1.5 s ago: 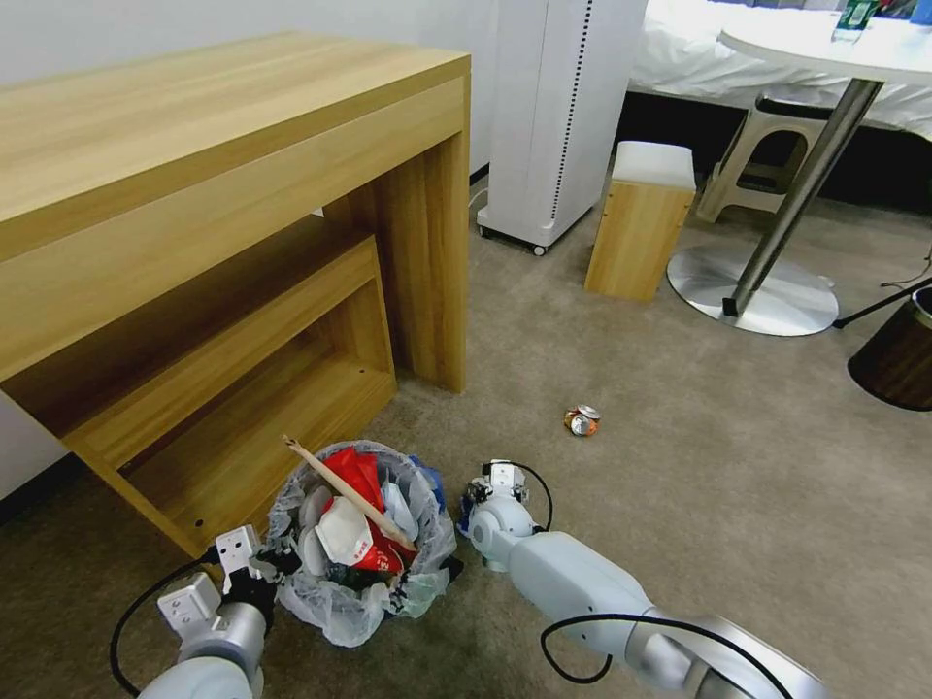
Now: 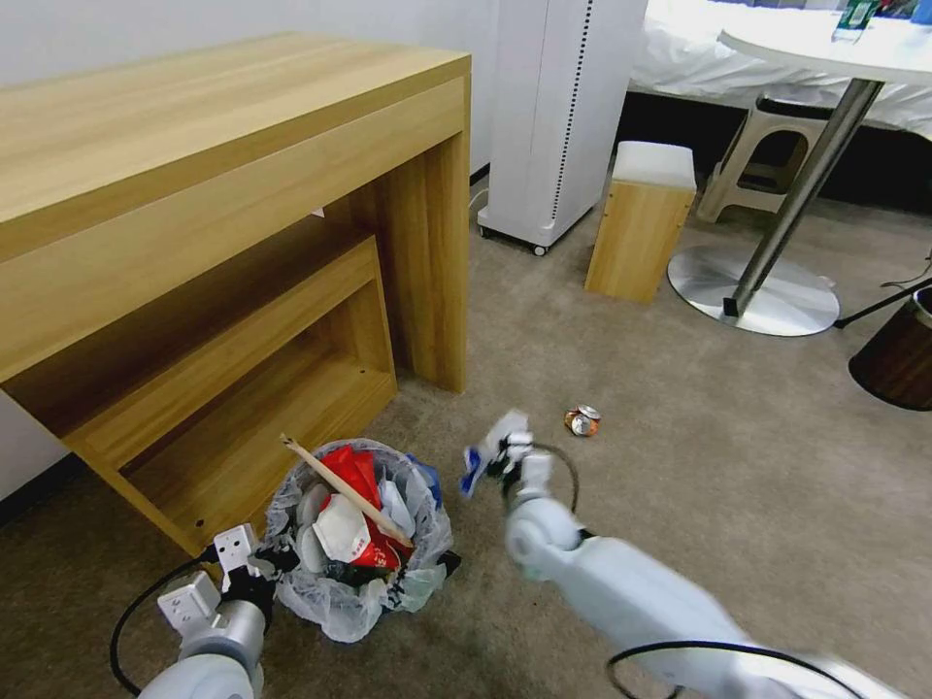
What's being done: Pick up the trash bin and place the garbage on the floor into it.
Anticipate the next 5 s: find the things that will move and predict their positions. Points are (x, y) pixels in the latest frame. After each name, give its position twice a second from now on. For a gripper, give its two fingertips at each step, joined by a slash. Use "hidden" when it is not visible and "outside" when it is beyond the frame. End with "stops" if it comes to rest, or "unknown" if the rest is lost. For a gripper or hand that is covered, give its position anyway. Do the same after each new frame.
white and blue plastic wrapper: (492, 450) (427, 467) (361, 485) (324, 497) (329, 503) (329, 505) (326, 509) (326, 512) (328, 515) (331, 517) (335, 518)
crushed orange can: (581, 421) (581, 421) (581, 421) (581, 421) (581, 421) (581, 421) (581, 421) (581, 421) (581, 421) (581, 421) (550, 416)
robot's right gripper: (508, 429)/(508, 429) (491, 341)/(491, 341) (353, 438)/(353, 438) (334, 492)/(334, 492) (351, 493)/(348, 496) (363, 473)/(328, 503) (379, 449)/(322, 492) (524, 306)/(465, 310) (707, 315)/(641, 302) (750, 368)/(675, 357) (766, 383)/(690, 371)

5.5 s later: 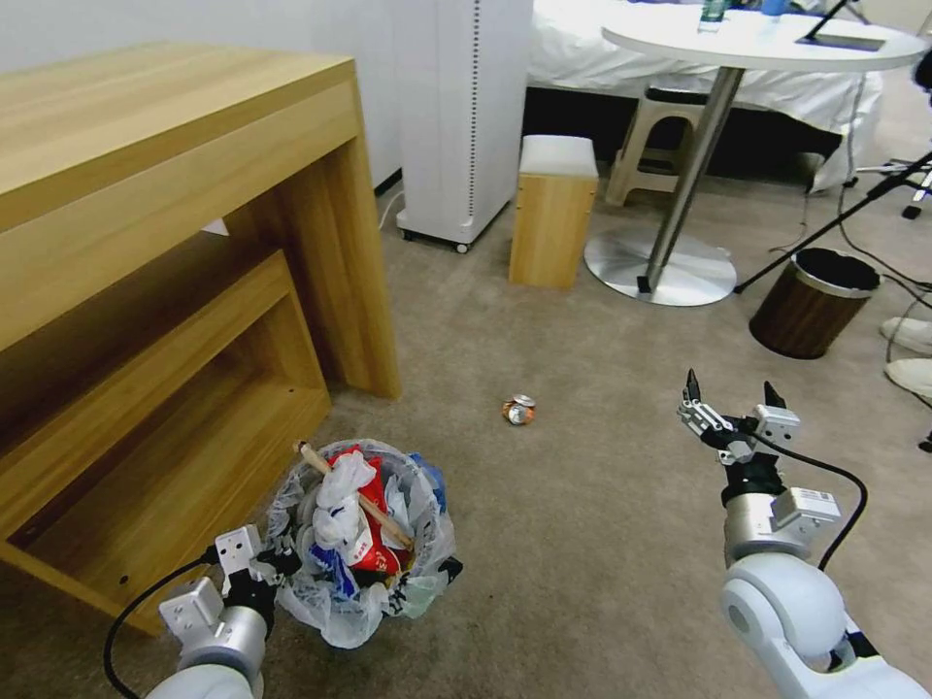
crushed orange can: (518, 411) (519, 416) (520, 422) (524, 461) (529, 500) stops
robot's right gripper: (767, 385)/(691, 372) (756, 382)/(681, 372) (748, 383)/(674, 373) (742, 384)/(669, 375) (728, 384)/(657, 376) (707, 391)/(640, 383) (626, 460)/(573, 447) (561, 474)/(513, 473) (566, 499)/(519, 504) (569, 485)/(525, 492) (551, 485)/(510, 495)

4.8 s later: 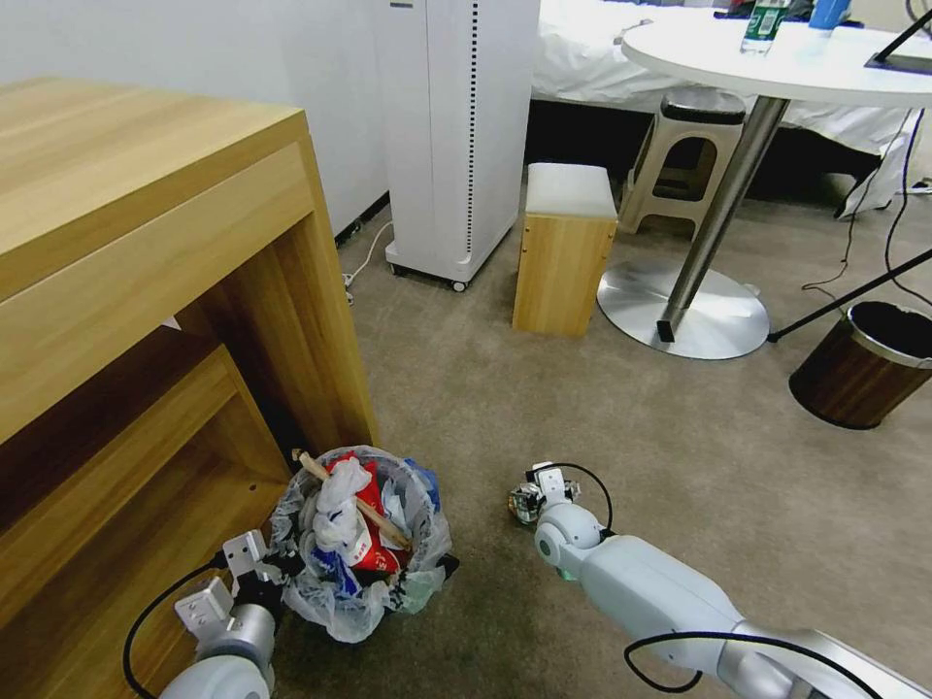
white and blue plastic wrapper: (338, 523) (341, 523) (345, 523) (348, 523) (345, 522) (343, 521) (342, 523) (344, 528) (348, 530) (345, 532) (333, 543)
crushed orange can: (527, 504) (529, 505) (531, 506) (526, 492) (493, 419) (439, 421) (387, 498) (389, 520) (402, 536) (400, 545) (388, 558)
robot's left gripper: (295, 528)/(295, 528) (296, 525)/(297, 525) (302, 527)/(303, 527) (306, 527)/(306, 527) (302, 528)/(302, 528) (303, 523)/(303, 523) (300, 524)/(300, 523) (300, 525)/(300, 525) (302, 528)/(302, 527) (300, 530)/(300, 530) (283, 546)/(284, 546)
robot's right gripper: (563, 480)/(520, 489) (550, 490)/(510, 501) (555, 491)/(525, 499) (556, 493)/(530, 501) (575, 428)/(545, 435) (438, 408)/(403, 427) (401, 494)/(370, 519) (414, 490)/(370, 525) (424, 482)/(371, 523) (462, 361)/(400, 384) (555, 309)/(491, 319)

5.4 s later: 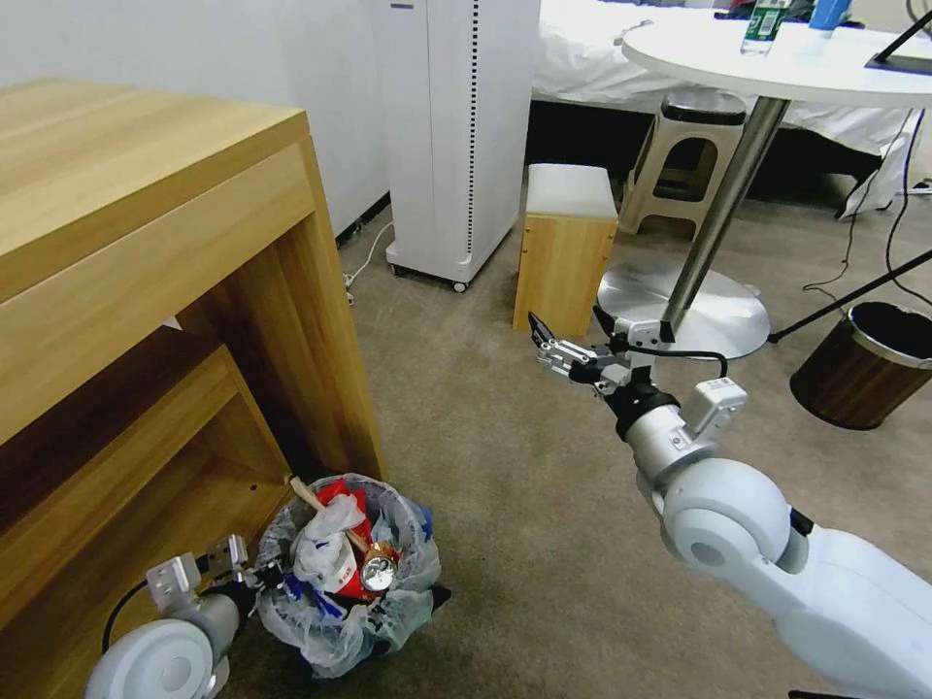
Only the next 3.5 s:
robot's left gripper: (285, 564)/(286, 563) (271, 555)/(289, 548) (225, 523)/(281, 506) (211, 485)/(286, 467) (217, 488)/(294, 475) (206, 485)/(280, 473) (220, 473)/(288, 467) (221, 474)/(289, 467)
robot's right gripper: (596, 310)/(531, 316) (595, 317)/(531, 322) (607, 315)/(544, 316) (771, 290)/(693, 284) (814, 375)/(731, 361) (782, 411)/(705, 392) (774, 411)/(698, 392) (774, 412)/(698, 392)

